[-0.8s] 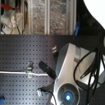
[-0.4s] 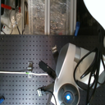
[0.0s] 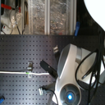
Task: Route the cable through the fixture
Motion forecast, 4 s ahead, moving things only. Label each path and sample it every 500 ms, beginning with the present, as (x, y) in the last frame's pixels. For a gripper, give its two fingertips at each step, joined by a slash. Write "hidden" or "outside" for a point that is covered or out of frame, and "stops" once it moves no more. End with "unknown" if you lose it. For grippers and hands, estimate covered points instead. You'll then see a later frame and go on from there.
white cable: (52, 74) (52, 71) (52, 68) (52, 65) (52, 64) (52, 63) (52, 63) (52, 64) (52, 67)
robot gripper: (63, 73)/(63, 75) (63, 70)/(62, 72) (61, 67)/(60, 69) (58, 63)/(57, 65) (58, 63)/(57, 64) (57, 62)/(56, 64) (56, 61)/(55, 63) (57, 63)/(56, 64) (59, 65)/(58, 67)

